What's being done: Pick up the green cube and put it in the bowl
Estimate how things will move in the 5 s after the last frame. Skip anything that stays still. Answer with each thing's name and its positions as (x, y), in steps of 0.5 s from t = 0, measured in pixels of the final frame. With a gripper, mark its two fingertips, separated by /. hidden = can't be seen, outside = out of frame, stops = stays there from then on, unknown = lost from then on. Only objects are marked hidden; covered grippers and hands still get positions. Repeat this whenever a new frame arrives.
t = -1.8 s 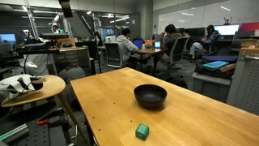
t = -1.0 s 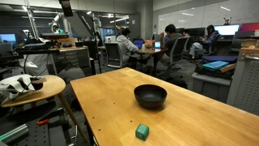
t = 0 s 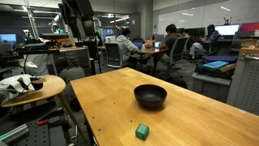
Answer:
gripper: (91, 36)/(79, 38) (117, 51)/(100, 51) (131, 74)/(112, 72) (133, 92)/(114, 88) (134, 106)/(114, 102) (137, 117)/(115, 113) (137, 123)/(115, 117) (141, 121)/(120, 115) (147, 129)/(125, 123) (152, 135)/(131, 129) (149, 136)/(139, 133)

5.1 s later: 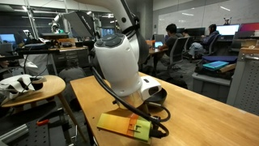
green cube: hidden (148, 132) (156, 118) (163, 104) (161, 84) (153, 74) (145, 79) (145, 86) (146, 92) (147, 98) (147, 101)
gripper: (150, 136)/(139, 134) (152, 135)/(142, 134) (158, 122)/(148, 122) (173, 104)/(162, 106) (172, 77)/(162, 80) (157, 74)/(148, 76) (147, 80)/(139, 80) (152, 91)/(144, 90) (153, 95)/(145, 94) (162, 89)/(145, 88) (169, 80)/(150, 79)

